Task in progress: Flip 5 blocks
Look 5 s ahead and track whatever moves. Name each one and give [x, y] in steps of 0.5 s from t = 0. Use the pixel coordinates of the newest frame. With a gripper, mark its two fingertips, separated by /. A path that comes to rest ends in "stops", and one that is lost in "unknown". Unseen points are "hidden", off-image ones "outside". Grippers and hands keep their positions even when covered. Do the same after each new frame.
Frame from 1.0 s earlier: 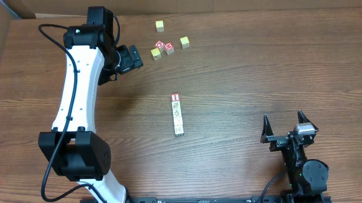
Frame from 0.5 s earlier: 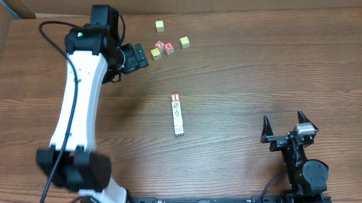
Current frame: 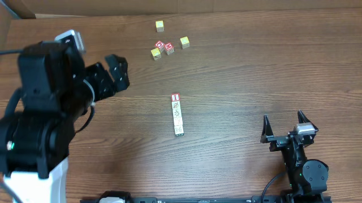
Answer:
robot's left gripper: [87, 78]/[122, 64] [87, 122]/[123, 110] [100, 117]/[130, 107] [90, 93]/[122, 96] [99, 107]/[129, 112] [107, 112]/[134, 113] [109, 121]/[136, 118] stops

